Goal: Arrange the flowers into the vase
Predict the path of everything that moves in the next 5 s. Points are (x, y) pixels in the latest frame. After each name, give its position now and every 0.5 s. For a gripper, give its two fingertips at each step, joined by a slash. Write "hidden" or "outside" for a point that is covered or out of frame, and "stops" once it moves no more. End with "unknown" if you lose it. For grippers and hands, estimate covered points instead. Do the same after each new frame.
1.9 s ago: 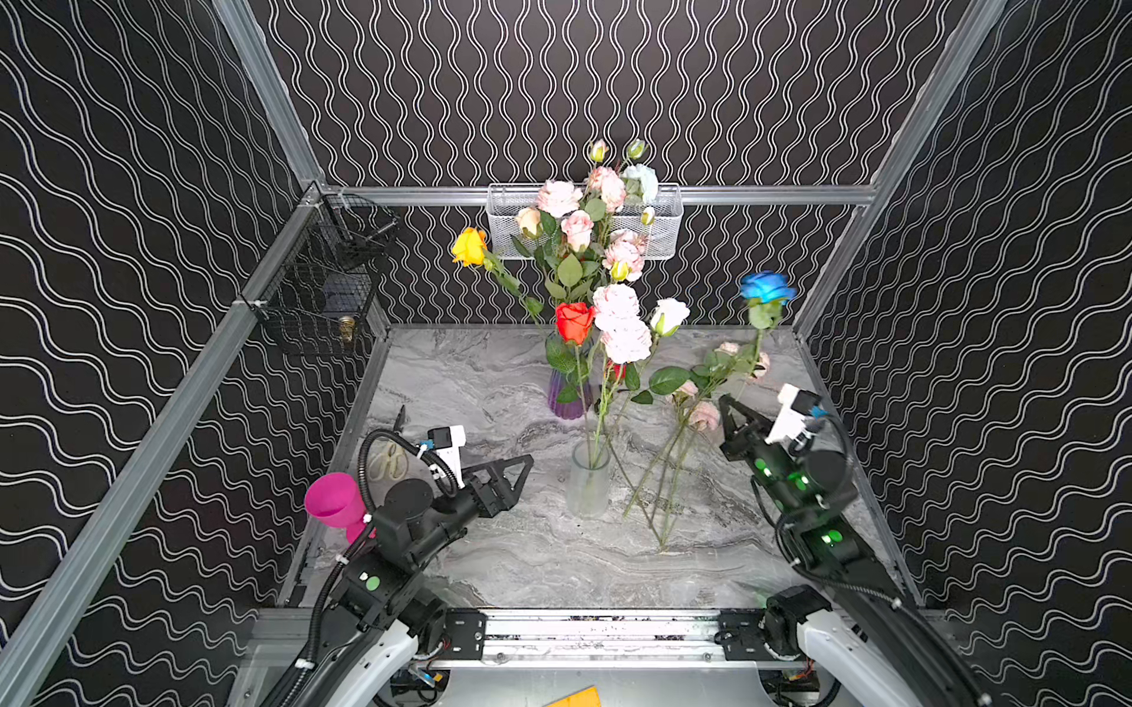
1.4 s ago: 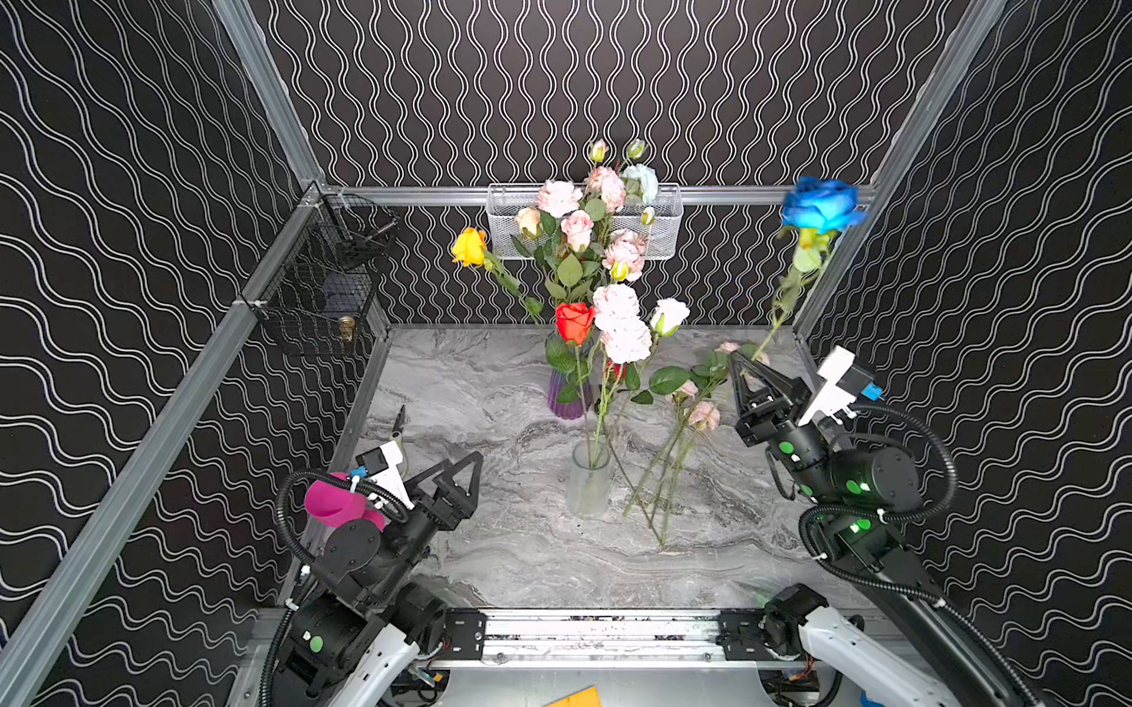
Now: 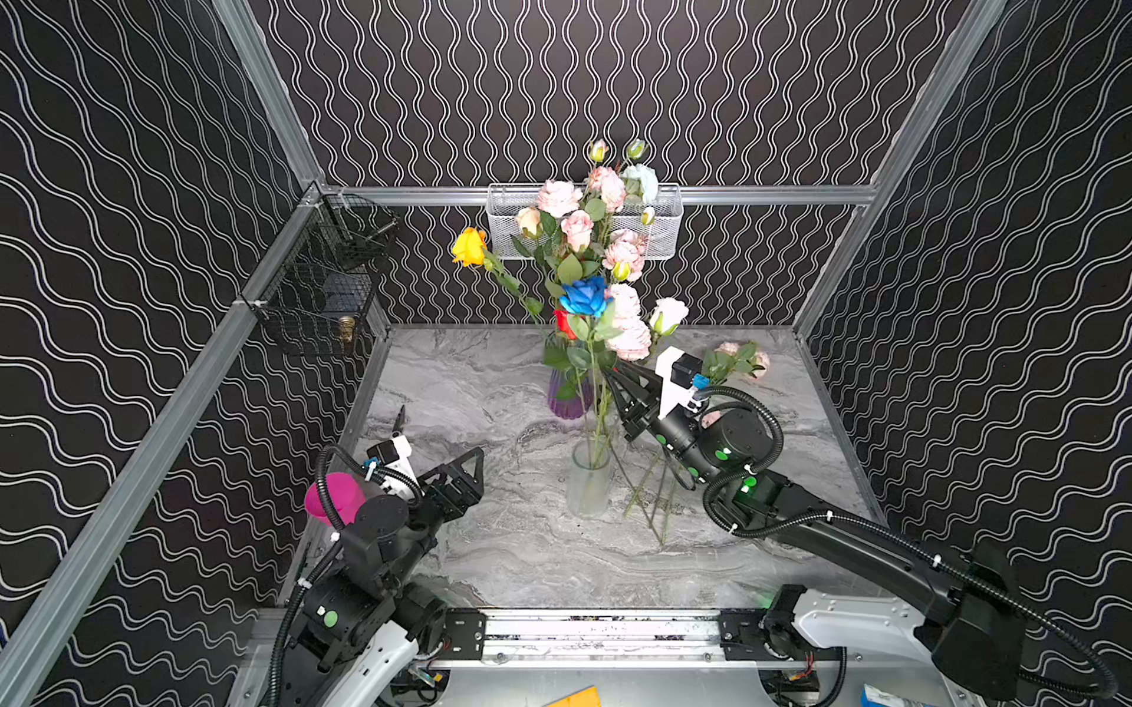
leafy pink flower spray: (711, 396) (711, 396) (711, 396) (711, 396) (711, 396) (710, 396) (708, 396) (711, 394) (736, 361) (812, 301) (789, 209)
robot's left gripper: (447, 466)/(480, 450) (465, 465)/(497, 450) (491, 463)/(522, 451) (487, 480)/(518, 469) (491, 489)/(523, 477) (496, 484)/(530, 472) (496, 481)/(528, 469) (494, 483)/(527, 471) (493, 476)/(527, 465) (483, 463)/(514, 457) (466, 467)/(493, 458)
robot's right gripper: (605, 368)/(615, 361) (626, 367)/(637, 357) (667, 387)/(680, 378) (739, 423)/(745, 425) (691, 421)/(697, 425) (674, 421)/(679, 425) (672, 414)/(678, 419) (672, 424)/(673, 426) (690, 396)/(691, 397) (708, 383)/(709, 383) (653, 346)/(654, 345)

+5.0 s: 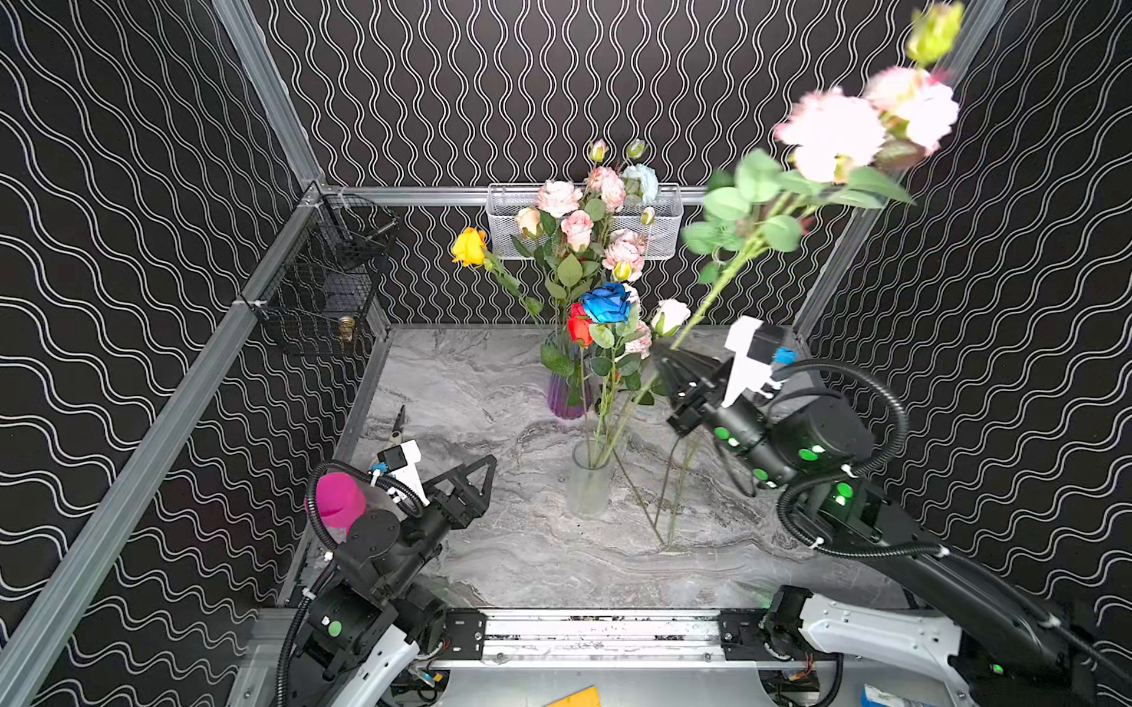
leafy pink flower spray: (789, 209) (642, 217) (610, 251) (587, 320) (566, 329) stops
white rosebud: (685, 430) (685, 430) (685, 430) (685, 430) (685, 430) (685, 430) (685, 430) (685, 430) (685, 430) (686, 424) (694, 398)
robot's left gripper: (466, 467)/(493, 458) (459, 467)/(486, 460) (467, 468)/(497, 458) (497, 439)/(530, 432) (509, 430)/(541, 424) (507, 426)/(540, 424) (471, 469)/(508, 461) (468, 483)/(506, 474) (473, 486)/(511, 476) (483, 478)/(521, 469) (484, 475)/(522, 466)
robot's right gripper: (653, 346)/(654, 345) (586, 352)/(587, 351) (585, 387)/(588, 385) (592, 397)/(601, 391) (601, 402)/(616, 392) (633, 403)/(646, 394) (711, 428)/(721, 428) (691, 421)/(703, 425) (683, 418)/(691, 422) (678, 433)/(684, 437) (681, 421)/(681, 422)

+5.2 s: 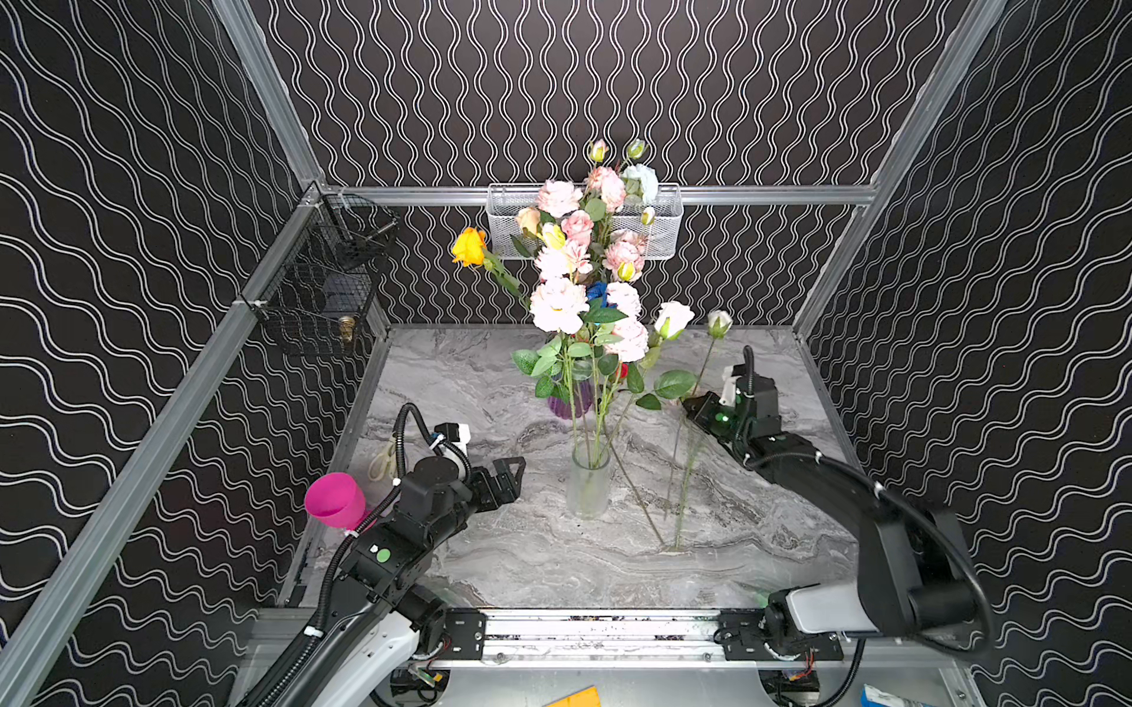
white rosebud: (697, 387) (755, 343) (736, 306) (670, 276) (614, 295) (615, 337) (616, 380) (621, 415) (639, 424) (649, 419) (653, 417)
robot's left gripper: (485, 469)/(523, 461) (495, 479)/(521, 465) (507, 478)/(529, 461) (501, 473)/(521, 459) (492, 475)/(515, 463) (493, 474)/(520, 463) (500, 473)/(527, 461) stops
robot's right gripper: (685, 402)/(685, 403) (712, 396)/(713, 396) (683, 368)/(684, 367) (627, 356)/(628, 355) (593, 371)/(594, 370) (580, 405)/(590, 396) (587, 412)/(603, 398) (594, 409)/(623, 389) (620, 424)/(655, 400) (634, 421)/(671, 395) (654, 402)/(695, 378)

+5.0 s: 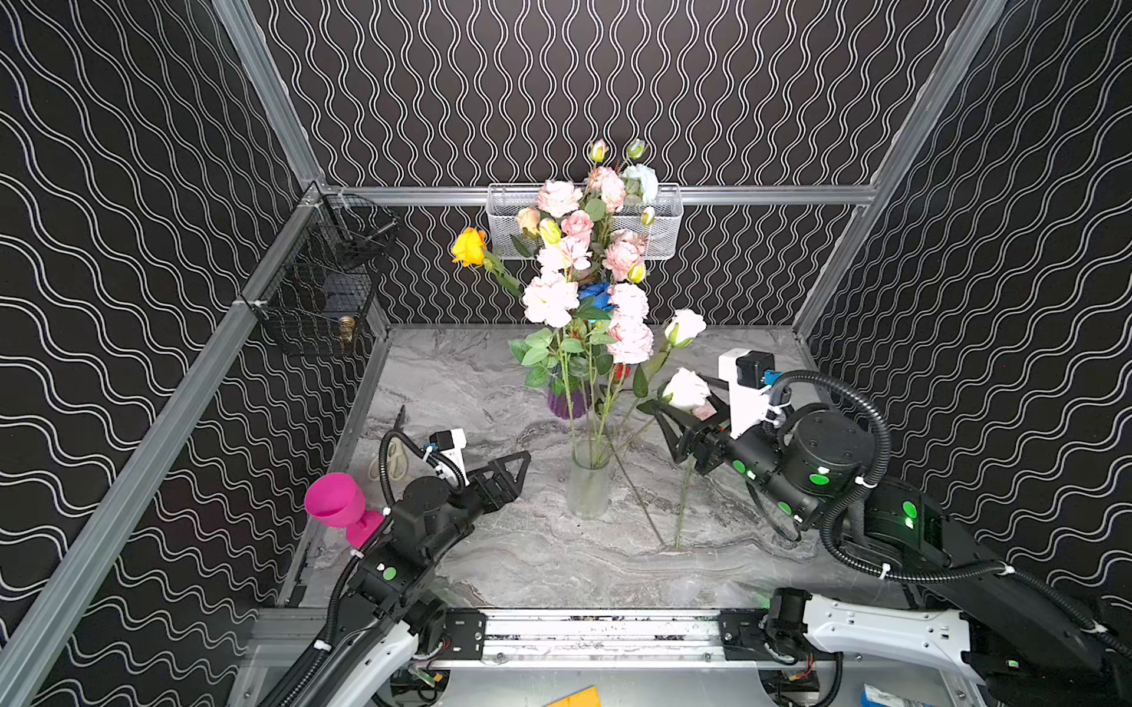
pink two-bloom stem with yellow bud: (697, 435) (697, 435) (697, 435) (697, 435) (697, 435) (697, 435) (696, 434) (695, 433) (696, 428) (698, 418) (733, 379)
robot's left gripper: (501, 465)/(528, 454) (504, 459)/(530, 449) (500, 458)/(526, 449) (489, 466)/(520, 456) (494, 484)/(527, 473) (500, 489)/(533, 479) (504, 485)/(536, 474) (488, 472)/(522, 462) (486, 490)/(519, 477) (483, 487)/(517, 475) (480, 481)/(515, 469)
robot's right gripper: (654, 402)/(695, 378) (728, 368)/(767, 356) (747, 369)/(776, 368) (775, 379)/(786, 382) (718, 433)/(736, 449) (685, 452)/(700, 463) (703, 435)/(703, 435) (715, 403)/(724, 408) (682, 462)/(694, 469) (678, 461)/(679, 462) (712, 419)/(713, 419)

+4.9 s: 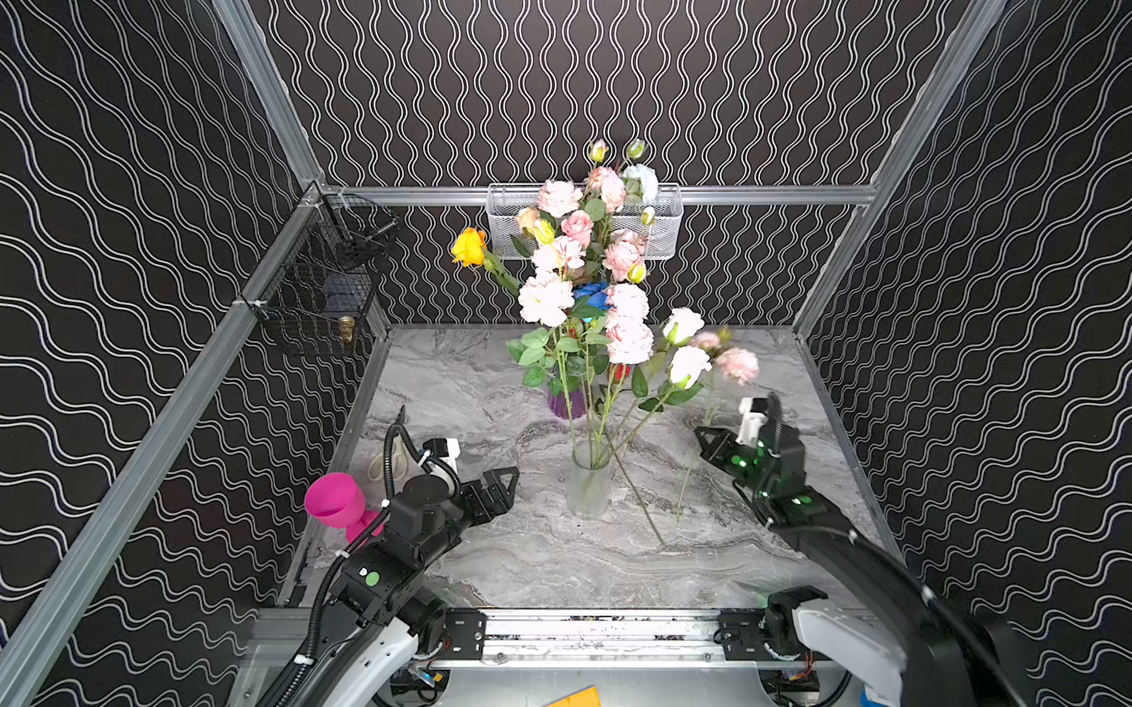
pink two-bloom stem with yellow bud: (716, 389) (799, 338) (814, 298) (732, 281) (680, 297) (627, 312) (586, 326) (590, 328) (586, 360) (580, 399) (580, 408)
robot's left gripper: (482, 482)/(516, 470) (472, 479)/(504, 469) (454, 492)/(489, 480) (447, 498)/(485, 483) stops
robot's right gripper: (697, 429)/(698, 430) (750, 402)/(752, 401) (737, 381)/(738, 380) (674, 383)/(674, 382) (635, 385)/(636, 383) (605, 394)/(606, 392) (583, 399)/(584, 397) (588, 397)/(589, 396) (578, 418)/(591, 407) (578, 417)/(581, 415) (578, 425)/(579, 424)

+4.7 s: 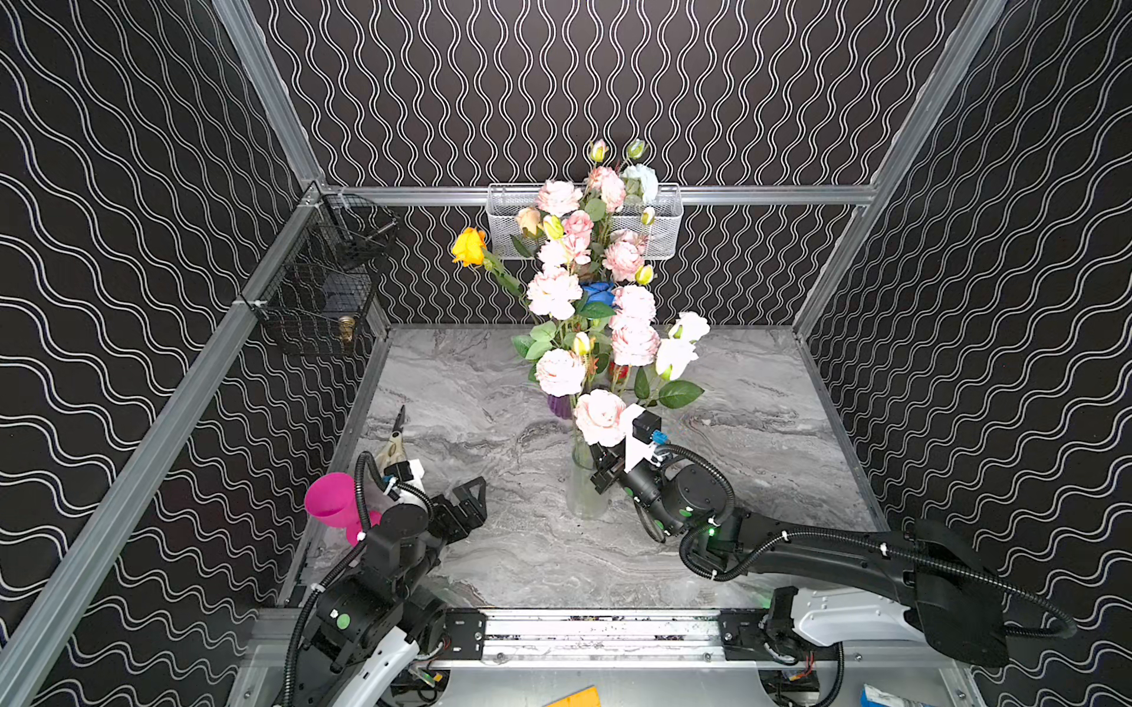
red flower with dark stem: (621, 442) (621, 442) (621, 442) (621, 442) (621, 442) (621, 442) (621, 442) (621, 442) (621, 442) (625, 442) (644, 443)
robot's left gripper: (445, 497)/(483, 480) (446, 500)/(483, 483) (449, 501)/(485, 484) (459, 492)/(495, 476) (468, 481)/(502, 465) (470, 477)/(505, 462) (468, 477)/(503, 463) (466, 478)/(501, 464) (462, 481)/(497, 467) stops
robot's right gripper: (582, 420)/(585, 418) (576, 429)/(578, 428) (573, 438)/(588, 427) (588, 467)/(611, 448) (633, 482)/(651, 469) (662, 474)/(675, 470) (630, 469)/(646, 466) (621, 467)/(636, 465) (645, 466)/(648, 466) (625, 473)/(638, 470) (642, 480)/(644, 480)

